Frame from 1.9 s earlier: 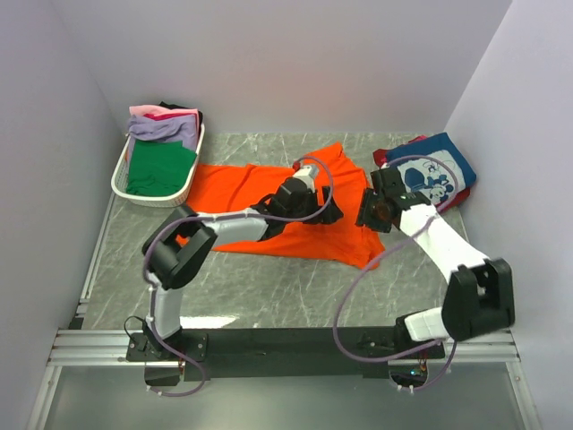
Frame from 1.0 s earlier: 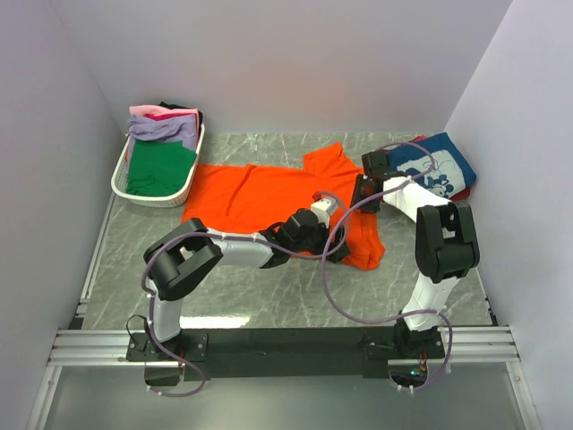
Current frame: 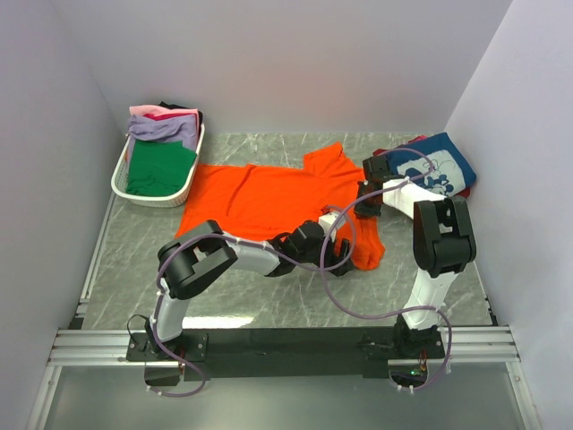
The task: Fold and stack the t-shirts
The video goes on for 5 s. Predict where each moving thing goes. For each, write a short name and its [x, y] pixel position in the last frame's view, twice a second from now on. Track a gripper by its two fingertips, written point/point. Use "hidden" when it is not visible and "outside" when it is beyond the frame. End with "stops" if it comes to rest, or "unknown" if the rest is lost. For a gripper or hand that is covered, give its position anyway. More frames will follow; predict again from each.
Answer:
robot's left gripper: [336, 256]/[354, 268] [335, 257]/[354, 268] [335, 257]/[353, 268] [345, 258]/[363, 270] [296, 224]/[319, 232] [219, 237]/[243, 231] [212, 236]/[234, 227] [210, 234]/[232, 223] [214, 232]/[235, 221] [213, 238]/[233, 226] [209, 246]/[230, 232]
robot's right gripper: [358, 217]/[358, 217] [360, 209]/[360, 209] [359, 202]/[359, 202] [361, 195]/[375, 199] [369, 236]/[384, 240] [371, 252]/[382, 254] [366, 258]/[375, 261] [370, 261]/[370, 261] [379, 263]/[379, 263] [370, 236]/[386, 240] [322, 227]/[337, 228]

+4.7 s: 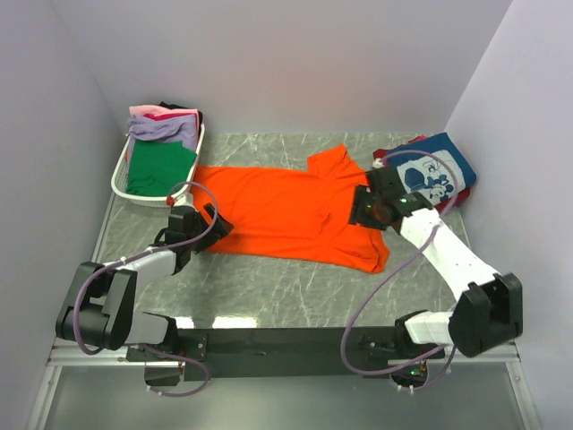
orange t-shirt: [286, 212] [286, 214] [286, 214] [292, 223] [292, 233] [292, 244] stops
robot's left gripper: [212, 239]/[232, 226] [206, 244]/[228, 230] [218, 235]/[239, 222] [226, 245]/[247, 232] [223, 261]/[244, 247] [221, 277]/[242, 262] [197, 231]/[223, 216] [185, 210]/[211, 196] [192, 202]/[214, 192] [191, 205]/[210, 195] [193, 209]/[205, 202]
robot's right gripper: [350, 221]/[365, 224] [317, 230]/[332, 231] [316, 238]/[331, 238] [322, 252]/[337, 252] [327, 266]/[342, 267] [324, 276]/[339, 276] [316, 239]/[335, 239] [310, 234]/[328, 234] [310, 243]/[328, 242] [312, 243]/[329, 242] [312, 246]/[330, 245]

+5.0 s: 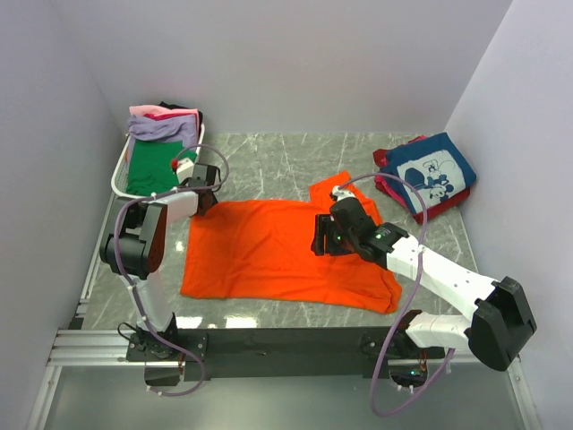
orange t-shirt: [292, 248] [292, 248] [292, 248] [292, 248] [292, 248] [292, 248] [292, 248] [292, 248] [291, 252] [291, 257] [291, 266]
robot's left gripper: [193, 209]/[205, 202] [194, 208]/[203, 203] [201, 206]/[201, 206] [203, 206]/[203, 206] [204, 207]/[204, 207] [205, 207]/[205, 207] [204, 208]/[204, 208] [203, 207]/[203, 207] [201, 206]/[201, 206] [196, 212]/[196, 212] [189, 224]/[189, 224]
robot's right gripper: [312, 247]/[330, 246] [312, 246]/[329, 245] [319, 225]/[337, 226] [335, 175]/[350, 178] [340, 167]/[354, 169] [340, 175]/[353, 177] [343, 176]/[344, 177] [346, 178]/[346, 178] [345, 191]/[345, 191] [354, 210]/[354, 210] [364, 230]/[364, 230]

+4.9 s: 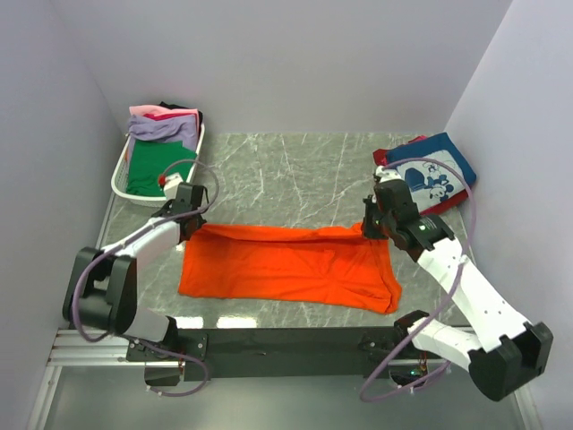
orange t-shirt: [291, 265] [291, 270] [292, 270] [292, 270] [292, 269] [293, 269] [295, 266] [298, 240] stops
robot's left gripper: [190, 223]/[190, 223] [186, 229]/[186, 229] [173, 240]/[196, 223] [204, 238]/[229, 226] [215, 240]/[240, 230] [219, 236]/[244, 226] [216, 236]/[240, 224] [220, 221]/[244, 210] [212, 210]/[238, 199] [203, 226]/[229, 215] [199, 228]/[225, 216]
robot's right gripper: [363, 227]/[363, 227] [369, 251]/[369, 251] [364, 271]/[374, 271] [345, 245]/[357, 246] [372, 234]/[384, 239] [378, 238]/[389, 243] [385, 240]/[385, 240] [380, 205]/[380, 205] [374, 196]/[382, 199] [338, 195]/[348, 196] [330, 221]/[339, 222]

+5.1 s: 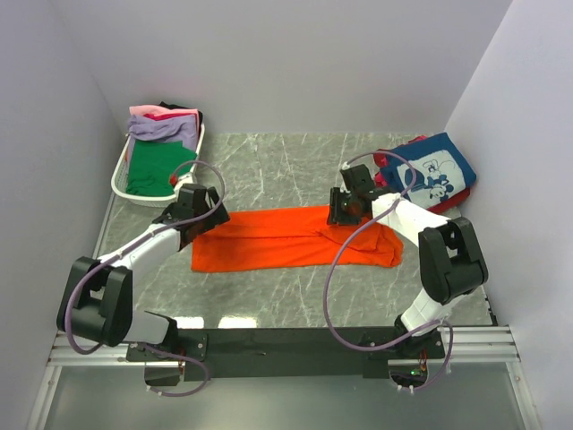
robot's left gripper: [199, 227]/[225, 215] [198, 228]/[223, 216] [197, 231]/[223, 219] [197, 231]/[223, 219] [197, 231]/[222, 219] [198, 230]/[224, 218] [204, 223]/[230, 212] [240, 209]/[266, 202] [259, 214]/[284, 209] stops
robot's right gripper: [328, 222]/[338, 223] [331, 227]/[341, 227] [328, 224]/[337, 225] [334, 225]/[334, 225] [329, 232]/[329, 232] [332, 245]/[333, 245] [344, 234]/[358, 237] [363, 234]/[376, 237] [363, 235]/[369, 236] [368, 233]/[368, 233] [362, 249]/[362, 249]

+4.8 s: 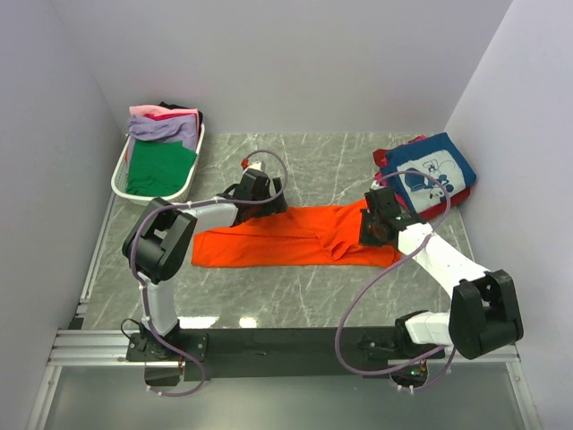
robot's left gripper: [262, 212]/[286, 207] [262, 212]/[286, 207] [261, 212]/[286, 207] [261, 212]/[286, 207] [261, 212]/[286, 207] [258, 213]/[283, 208] [253, 213]/[279, 207] [229, 200]/[257, 193] [193, 218]/[220, 206] [194, 223]/[218, 214] [192, 220]/[207, 214]
robot's right gripper: [363, 242]/[363, 242] [362, 258]/[369, 258] [365, 224]/[377, 227] [375, 211]/[386, 215] [374, 214]/[382, 216] [381, 197]/[381, 197] [376, 199]/[382, 200] [370, 189]/[380, 191] [339, 190]/[350, 191] [322, 216]/[332, 216] [319, 223]/[329, 222]

